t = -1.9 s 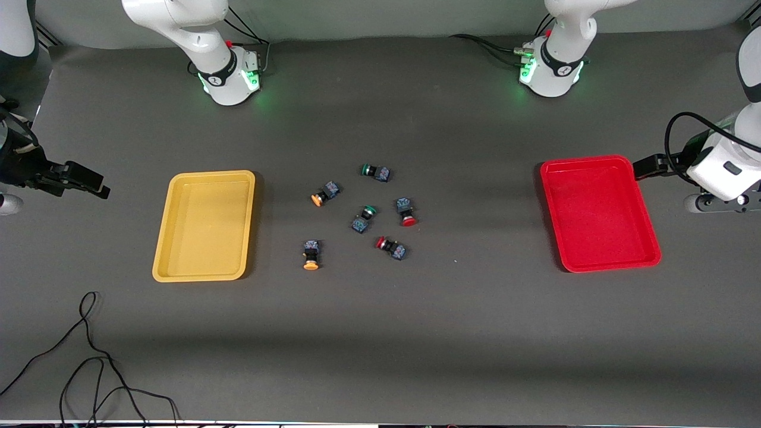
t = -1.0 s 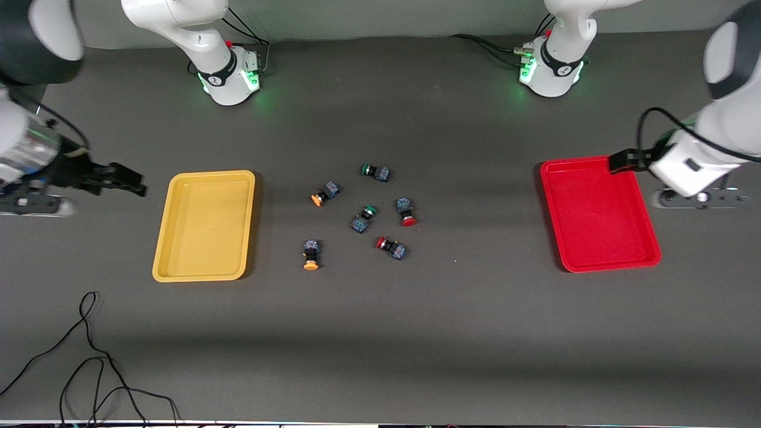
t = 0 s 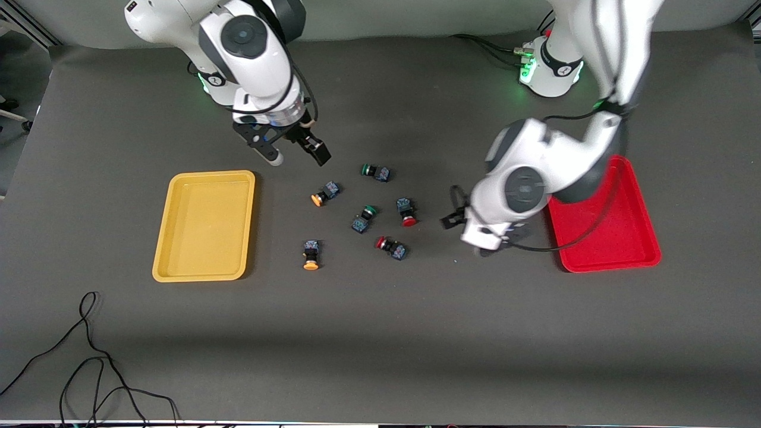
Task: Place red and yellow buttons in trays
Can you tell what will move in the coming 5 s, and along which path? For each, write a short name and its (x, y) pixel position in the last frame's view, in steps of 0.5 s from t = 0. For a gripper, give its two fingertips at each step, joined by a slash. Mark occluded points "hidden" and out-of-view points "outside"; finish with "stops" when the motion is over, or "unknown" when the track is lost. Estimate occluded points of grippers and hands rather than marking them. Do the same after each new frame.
yellow push button: (325, 193) (325, 193) (325, 193) (325, 193) (320, 189) (272, 195) (197, 214) (162, 234) (187, 241) stops
red push button: (405, 212) hidden hidden hidden hidden (589, 190) (584, 188) (576, 188) hidden hidden hidden
robot's left gripper: (451, 221)/(482, 205) (394, 219)/(420, 202) (396, 220)/(417, 207) (410, 223)/(419, 217) (478, 212)/(489, 207) (549, 199)/(562, 197) (593, 197)/(605, 196) (576, 193)/(595, 191) (538, 203)/(572, 195) (440, 248)/(467, 227) (398, 276)/(418, 251)
robot's right gripper: (296, 142)/(322, 163) (302, 162)/(323, 182) (317, 175)/(336, 194) (322, 182)/(335, 196) (323, 180)/(332, 189) (283, 176)/(297, 184) (172, 205)/(188, 206) (160, 225)/(174, 224) (184, 235)/(197, 233) (167, 242)/(196, 238) (164, 238)/(198, 238)

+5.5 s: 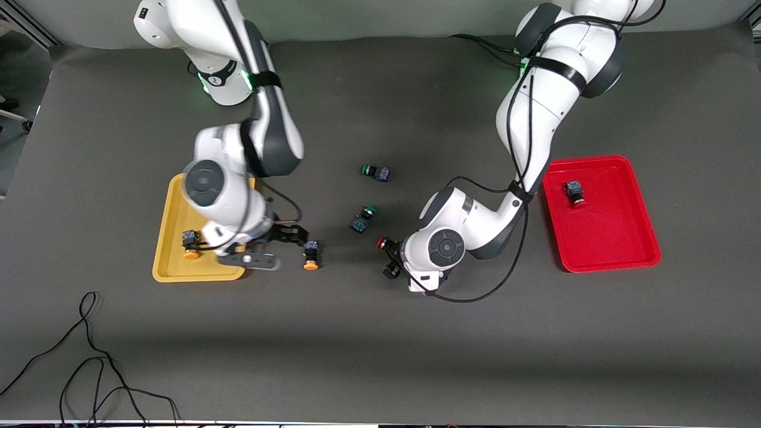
yellow push button: (312, 254) (312, 254) (312, 255) (304, 249) (258, 229) (211, 227) (226, 233) stops
red push button: (391, 247) (398, 246) (507, 237) (591, 225) (614, 208) (603, 204) stops
robot's left gripper: (390, 268)/(409, 245) (399, 257)/(407, 246) (500, 249)/(514, 243) (593, 235)/(610, 235) (609, 213)/(624, 214) (602, 206)/(629, 208) (648, 186)/(697, 186) (657, 176)/(708, 174) (660, 166)/(709, 163) (661, 156)/(711, 154) (669, 154)/(720, 151)
robot's right gripper: (264, 240)/(298, 243) (293, 256)/(324, 260) (303, 259)/(316, 262) (305, 256)/(315, 257) (249, 227)/(261, 227) (202, 234)/(214, 233) (219, 237)/(230, 236) (198, 247)/(229, 242) (168, 246)/(205, 242) (151, 222)/(194, 222) (105, 198)/(146, 200)

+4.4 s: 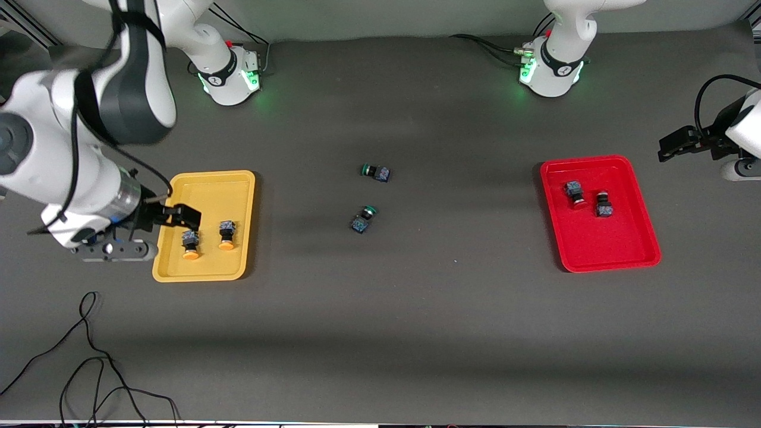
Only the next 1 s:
robot's right gripper: (153, 228)/(195, 227) (114, 202)/(156, 204) (78, 178)/(118, 182)

